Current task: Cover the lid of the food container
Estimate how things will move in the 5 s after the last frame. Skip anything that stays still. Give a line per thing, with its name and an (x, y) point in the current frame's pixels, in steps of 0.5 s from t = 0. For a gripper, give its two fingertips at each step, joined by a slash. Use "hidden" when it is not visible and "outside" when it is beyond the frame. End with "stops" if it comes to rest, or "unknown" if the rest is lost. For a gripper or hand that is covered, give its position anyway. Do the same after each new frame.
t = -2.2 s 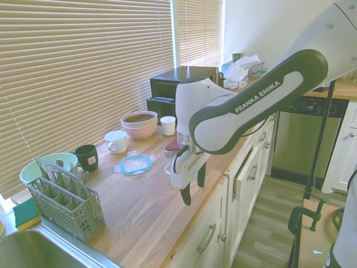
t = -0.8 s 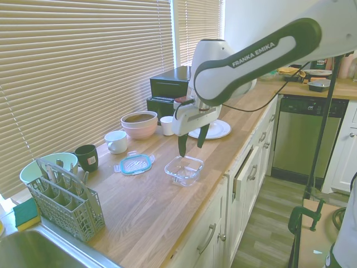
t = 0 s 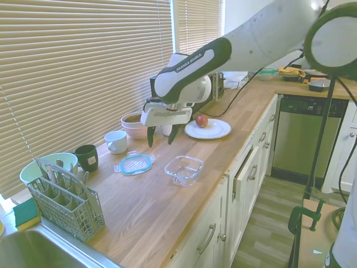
gripper: (169, 142)/(152, 145) (156, 151)/(139, 152) (152, 151)/(135, 152) (149, 155)/(133, 155) (150, 151)/(134, 151) (157, 158)/(140, 157) (157, 160)/(141, 159) (155, 159)/(138, 158) (153, 159)/(137, 157) (152, 158)/(140, 157) (151, 159)/(144, 158)

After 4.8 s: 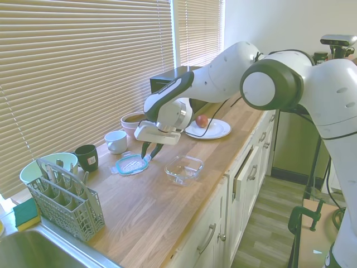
clear lid with teal rim: (132, 165) (130, 165) (135, 161) (150, 151) (167, 141) (188, 130) (201, 129) (198, 135) (195, 137) (198, 137) (199, 138)
gripper: (152, 158)/(143, 157) (148, 159)/(145, 158) (148, 157)/(148, 157) (158, 144)/(158, 144) (171, 125)/(171, 125) (191, 111)/(191, 111) (203, 112)/(203, 112) (197, 116)/(197, 116) (192, 119)/(192, 119) (196, 118)/(196, 118) (197, 120)/(197, 120)

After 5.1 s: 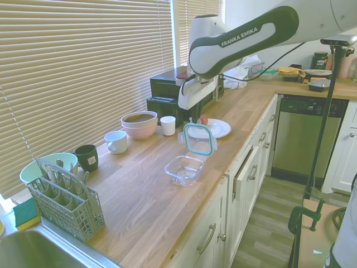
clear lid with teal rim: (198, 139) (197, 142) (189, 147) (184, 153) (183, 159) (184, 163) (185, 162) (188, 159) (191, 156) stops
clear glass food container: (184, 170) (184, 170) (184, 170) (184, 170) (184, 170) (183, 169) (184, 167) (186, 164) (189, 161) stops
gripper: (196, 121)/(196, 121) (193, 124)/(193, 124) (182, 132)/(182, 132) (171, 148)/(171, 148) (169, 161)/(169, 161) (170, 169)/(170, 169) (173, 169)/(173, 169) (176, 166)/(176, 166) (179, 161)/(179, 161) stops

